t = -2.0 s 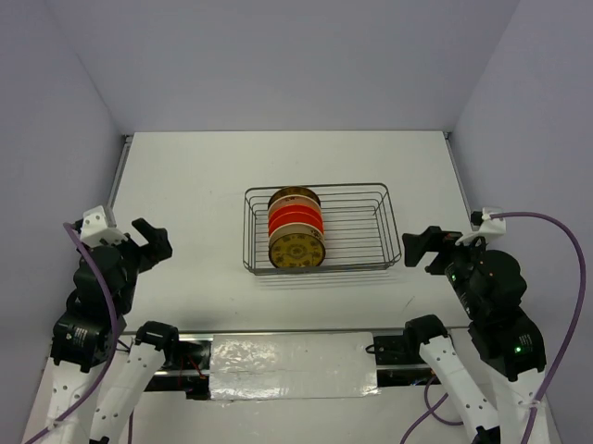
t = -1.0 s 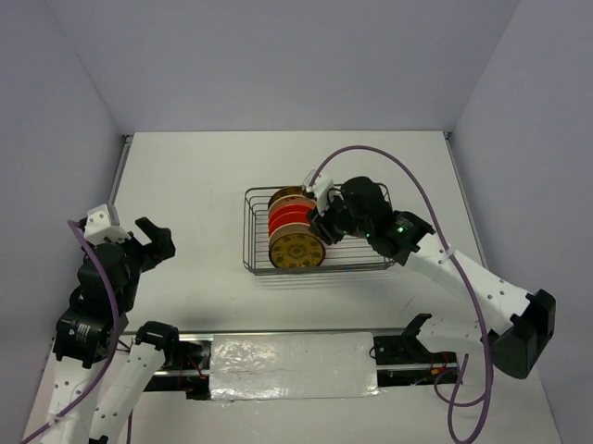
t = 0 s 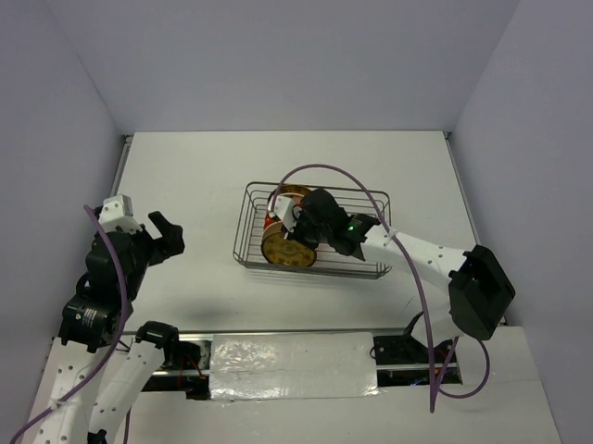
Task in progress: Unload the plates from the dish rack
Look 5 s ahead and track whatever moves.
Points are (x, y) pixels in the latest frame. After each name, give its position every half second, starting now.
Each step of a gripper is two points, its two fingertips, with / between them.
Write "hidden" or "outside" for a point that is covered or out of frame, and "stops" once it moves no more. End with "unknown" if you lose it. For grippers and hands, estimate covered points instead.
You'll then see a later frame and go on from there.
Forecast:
yellow patterned plate: (289, 250) (283, 232) (270, 204) (237, 203) (183, 187) (177, 182) stops
cream plate with dark patch: (289, 241) (287, 241) (287, 241) (287, 241) (287, 241) (287, 241) (287, 241) (285, 231) (281, 210) (249, 202) (186, 224)
robot's left gripper: (147, 236)/(180, 226) (149, 235)/(182, 226) (213, 202)/(236, 207) (233, 200)/(233, 200) (150, 205)/(150, 205) (162, 201)/(169, 183) (157, 191)/(173, 166) (155, 210)/(180, 192) (177, 210)/(201, 198) (231, 201)/(236, 202) (169, 229)/(169, 229)
robot's right gripper: (294, 236)/(295, 235) (298, 222)/(298, 221) (286, 189)/(287, 188) (278, 193)/(301, 173) (286, 208)/(310, 189) (282, 223)/(295, 207) (285, 229)/(293, 216) (292, 224)/(292, 224) (298, 198)/(298, 198) (278, 186)/(278, 186) (278, 184)/(305, 169)

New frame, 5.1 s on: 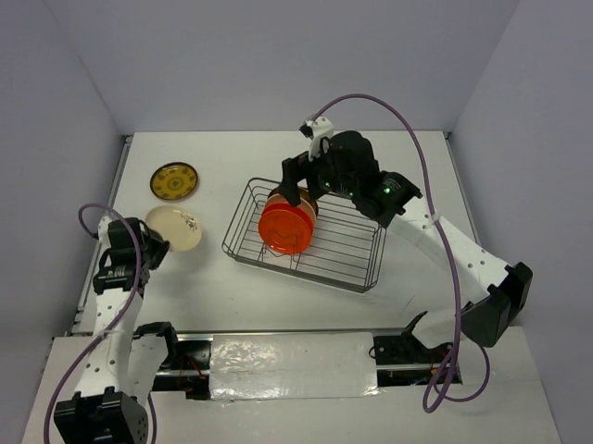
cream plate with dark patch: (173, 228) (182, 241) stops
orange plate: (285, 231) (285, 231) (285, 231) (283, 225) (315, 190) (386, 158) (395, 183) (399, 189) stops
orange plate: (287, 223) (287, 223) (287, 223) (285, 223) (282, 224) (282, 224) (282, 224) (282, 224) (282, 224) (282, 223) (297, 177)
robot's left gripper: (165, 243)/(165, 243) (168, 266)/(178, 246) (141, 247)/(158, 220) (146, 246)/(168, 223) (149, 244)/(174, 224) (164, 238)/(189, 223) (157, 229)/(185, 217) (148, 229)/(177, 216) stops
robot's right gripper: (279, 189)/(306, 172) (280, 209)/(290, 199) (286, 214)/(291, 209) (289, 214)/(289, 214) (314, 169)/(314, 169) (407, 177)/(407, 177) (407, 176)/(425, 196) (283, 182)/(303, 167) (286, 212)/(294, 202) (288, 210)/(288, 209) (295, 178)/(295, 178)

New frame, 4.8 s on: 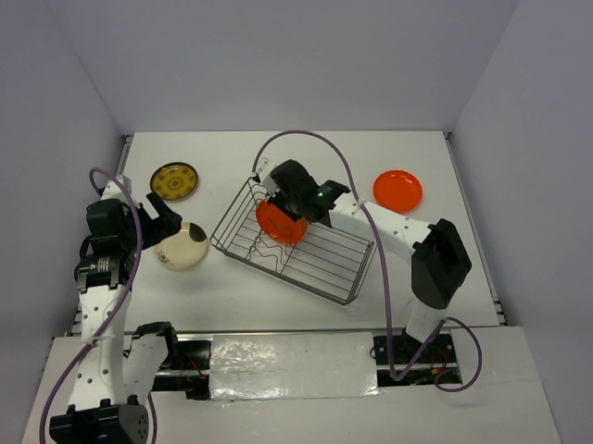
orange plate: (282, 221) (320, 148) (387, 164) (402, 177) (396, 191) (396, 191) (396, 191) (396, 191) (396, 191) (396, 191) hidden
cream plate with dark patch: (284, 216) (284, 216) (284, 216) (284, 216) (284, 216) (284, 216) (284, 216) (282, 216) (283, 199) (258, 182) (237, 188)
robot's left gripper: (150, 229)/(179, 216) (150, 229)/(179, 216) (151, 229)/(179, 216) (151, 228)/(179, 216) (151, 228)/(180, 216) (147, 231)/(176, 217) (147, 231)/(176, 217) (147, 231)/(176, 217) (152, 231)/(181, 218) (208, 191)/(227, 199) (219, 196)/(219, 196)
robot's right gripper: (290, 206)/(290, 206) (387, 120)/(387, 120) (430, 175)/(430, 175) (419, 191)/(419, 191) (407, 184)/(422, 206) (323, 169)/(348, 163) (282, 211)/(294, 196) (293, 204)/(293, 204) (300, 189)/(300, 189) (290, 161)/(290, 161) (263, 190)/(283, 175)

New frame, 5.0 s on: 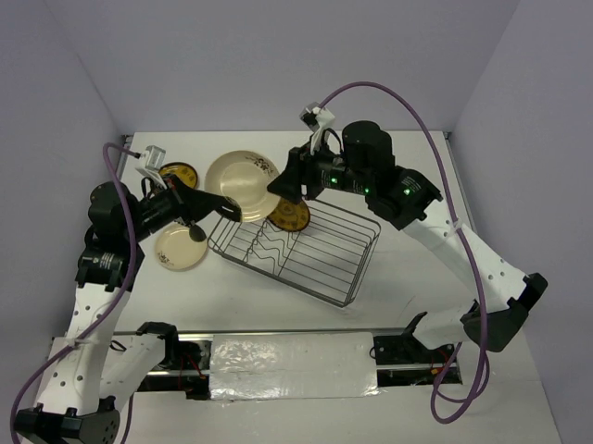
cream plate with dark patch: (243, 186) (150, 212) (175, 237) (181, 243) stops
yellow patterned plate: (285, 210) (285, 210) (285, 210) (285, 210) (288, 207) (293, 198) (253, 166) (200, 160) (175, 162) (171, 172) (175, 176)
robot's left gripper: (222, 196)/(222, 196) (146, 234)/(146, 234) (158, 261)/(168, 239) (152, 250)/(171, 226) (143, 235)/(167, 215) (157, 231)/(180, 214) (218, 170)/(239, 172) (216, 169)/(216, 169) (157, 165)/(157, 165) (147, 178)/(156, 154) (141, 177)/(158, 152)
robot's right gripper: (267, 187)/(280, 177) (296, 185)/(322, 176) (299, 198)/(325, 185) (301, 202)/(323, 186) (301, 197)/(304, 194) (310, 189)/(310, 189) (286, 164)/(286, 164) (282, 180)/(305, 173) (329, 214)/(354, 208) (331, 219)/(356, 210) (341, 212)/(370, 205)

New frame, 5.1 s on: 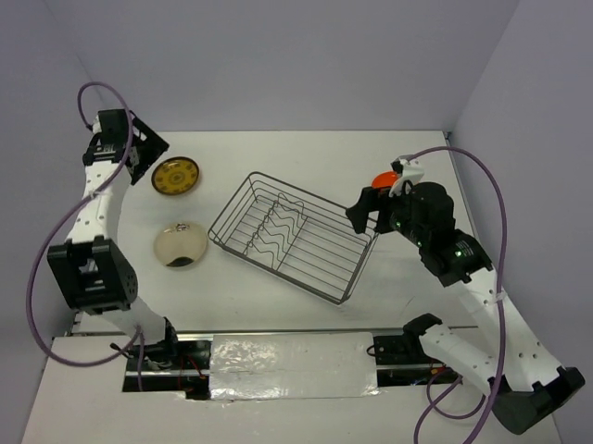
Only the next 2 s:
robot's left gripper: (144, 172)/(165, 149) (156, 207)/(191, 200) (100, 259)/(139, 248) (83, 270)/(124, 257) (87, 269)/(127, 257)
robot's right gripper: (348, 210)/(378, 204) (403, 216)/(440, 213) (430, 247)/(468, 244) (422, 249)/(459, 246) (419, 249)/(456, 246)

